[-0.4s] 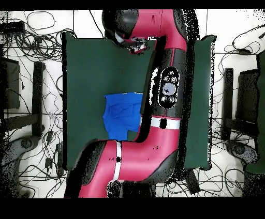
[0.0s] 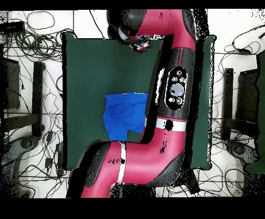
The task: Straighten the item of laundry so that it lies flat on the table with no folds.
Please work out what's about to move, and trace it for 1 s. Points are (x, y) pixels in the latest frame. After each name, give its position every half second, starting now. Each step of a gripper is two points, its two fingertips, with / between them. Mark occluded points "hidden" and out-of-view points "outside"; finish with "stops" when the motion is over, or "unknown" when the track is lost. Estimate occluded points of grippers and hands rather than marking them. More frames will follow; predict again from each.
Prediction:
gripper: (141, 39)/(144, 49) (146, 32)/(149, 42) (146, 32)/(150, 42)

